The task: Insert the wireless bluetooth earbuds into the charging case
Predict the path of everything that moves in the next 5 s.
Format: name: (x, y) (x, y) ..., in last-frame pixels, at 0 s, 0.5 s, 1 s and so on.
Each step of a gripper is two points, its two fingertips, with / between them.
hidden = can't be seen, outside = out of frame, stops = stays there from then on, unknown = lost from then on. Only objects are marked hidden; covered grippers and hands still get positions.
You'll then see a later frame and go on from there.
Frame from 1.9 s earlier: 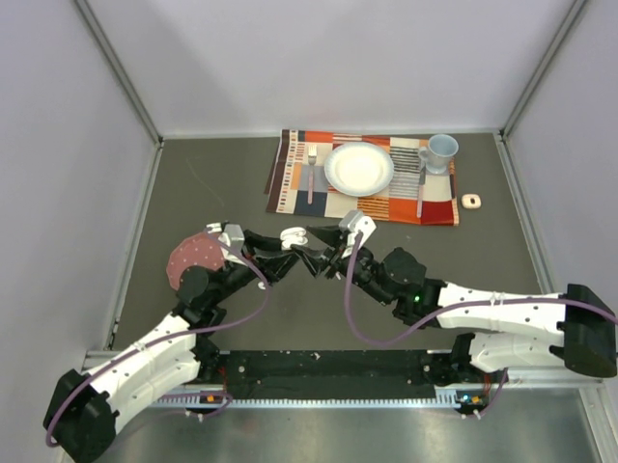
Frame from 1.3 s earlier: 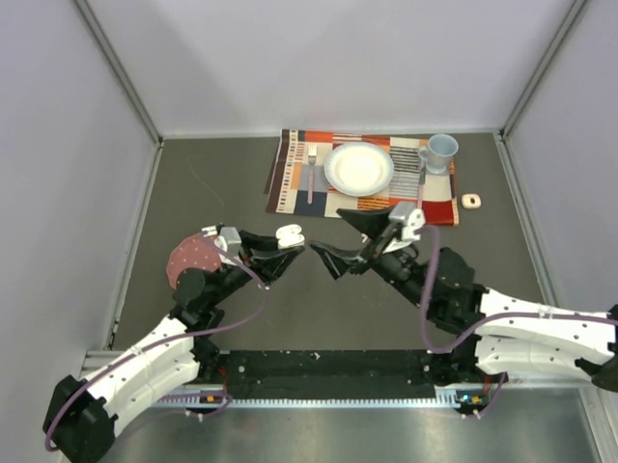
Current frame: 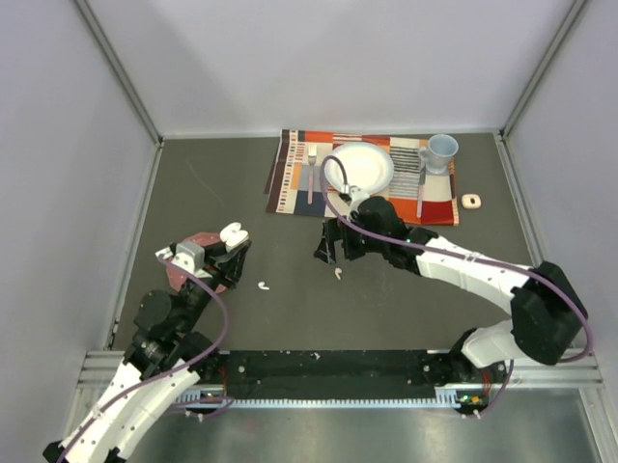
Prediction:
white charging case: (234, 235) (222, 233) (211, 229) (203, 225) (199, 223) stops
robot's left gripper: (241, 236)/(249, 240) (223, 236)/(232, 239) (220, 233)/(229, 234) (206, 227)/(214, 226) stops
robot's right gripper: (316, 254)/(341, 245) (295, 260)/(319, 249) (277, 267)/(300, 253) (273, 267)/(296, 254) (261, 284)/(279, 270) (254, 291)/(269, 278) (254, 289)/(266, 278) (257, 287)/(266, 279) stops

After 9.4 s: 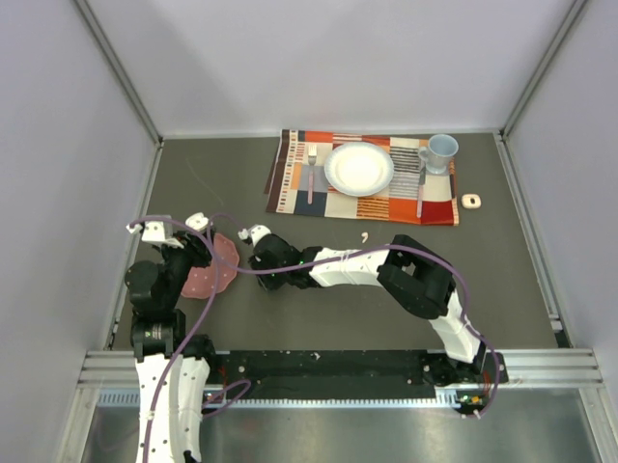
white charging case: (197, 223) (198, 223) (201, 224) (213, 223) (221, 217) (223, 205) (240, 210) (261, 220) (281, 229) (299, 236) (299, 236)
white earbud: hidden hidden hidden (308, 257) (325, 238) (333, 199) (335, 199) (337, 208) (335, 218) (317, 227) (306, 232)
robot's left gripper: (205, 226)/(213, 226) (206, 226)/(213, 226) (207, 227)/(214, 227) (218, 225)/(225, 226) (230, 220)/(236, 223) (230, 205)/(236, 209) (264, 216)/(268, 220) (276, 224)/(280, 229) (290, 231)/(294, 238) (308, 237)/(311, 245) (310, 237)/(314, 244)
robot's right gripper: (261, 283)/(266, 279) (264, 281)/(266, 280) (287, 268)/(288, 267) (303, 249)/(305, 248) (325, 227)/(327, 227) (335, 190)/(337, 189) (350, 196)/(352, 195) (355, 193)/(357, 193) (340, 207)/(342, 206) (321, 217)/(322, 215) (307, 222)/(309, 220)

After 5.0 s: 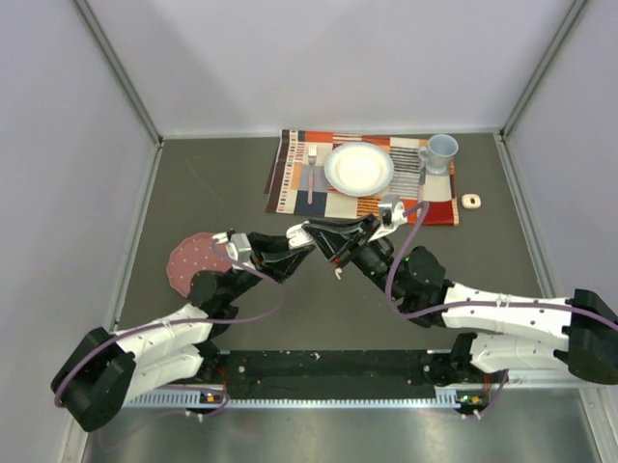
white charging case: (299, 236) (298, 236) (295, 235) (290, 235) (287, 236) (286, 236) (285, 235) (283, 235) (278, 236) stops
robot's left gripper: (309, 236)/(314, 244) (308, 237)/(313, 244) (306, 235)/(310, 243) (301, 235)/(306, 243) (298, 236)/(303, 243) (297, 236)/(303, 243) (297, 236)/(302, 243) (295, 235)/(300, 242) stops
robot's right gripper: (306, 222)/(308, 221) (297, 230)/(298, 229) (291, 229)/(292, 228) (284, 230)/(286, 229) (280, 231)/(282, 230) (279, 231)/(281, 229) (279, 230)/(281, 229) (279, 230)/(281, 228) (280, 229)/(282, 227) (279, 229)/(280, 227) (274, 233)/(276, 232)

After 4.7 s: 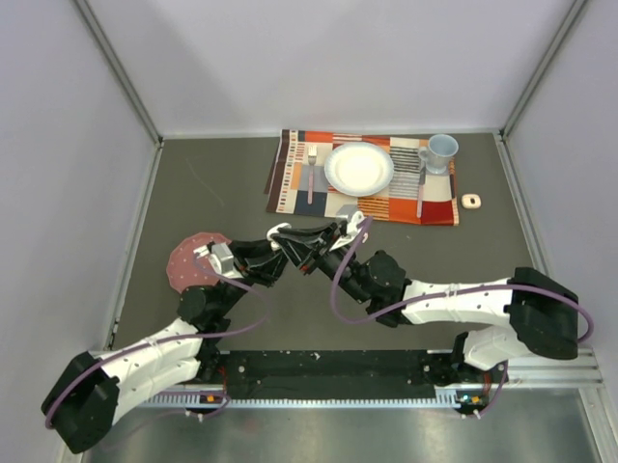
white charging case: (279, 236) (277, 237) (274, 237) (272, 236) (272, 236) (278, 237) (295, 238) (306, 239) (309, 240) (306, 240) (301, 237)
white earbud: hidden hidden hidden hidden (276, 234) (282, 236) (299, 240) (310, 241) (313, 242) hidden hidden
robot's left gripper: (291, 235)/(296, 242) (289, 236)/(294, 243) (287, 238)/(292, 244) (283, 236)/(289, 242) (282, 235)/(287, 242) (288, 234)/(293, 242) (307, 239)/(311, 247) (316, 240)/(319, 248) (316, 240)/(320, 248) (312, 234)/(316, 242) (299, 228)/(304, 232)
robot's right gripper: (275, 232)/(277, 230) (274, 235)/(276, 233) (272, 239)/(276, 236) (255, 250)/(272, 230) (263, 245)/(280, 220) (308, 198)/(334, 190) (313, 209)/(340, 204) (303, 214)/(330, 207) (302, 218)/(328, 207) (303, 220)/(329, 207) (348, 202)/(379, 202)

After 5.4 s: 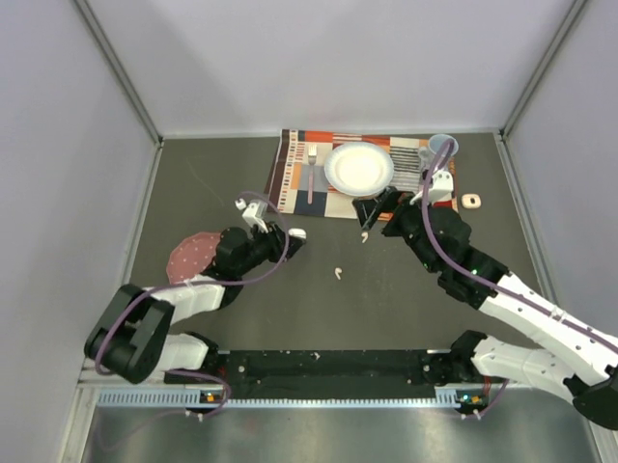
white charging case: (296, 235) (298, 248) (297, 246) stops
robot's left gripper: (300, 240)/(305, 240) (304, 253)/(307, 251) (302, 251)/(307, 247) (298, 251)/(307, 246) (292, 253)/(303, 249) (266, 217)/(284, 220) (258, 227)/(279, 230) (247, 226)/(272, 229) stops
robot's right gripper: (357, 199)/(388, 201) (364, 201)/(395, 204) (356, 207)/(387, 209) (355, 206)/(386, 208) (360, 204)/(392, 206) (440, 196)/(465, 218) (468, 182)/(483, 209) (473, 183)/(482, 210) (471, 191)/(476, 217) (474, 190)/(478, 211) (475, 194)/(478, 210)

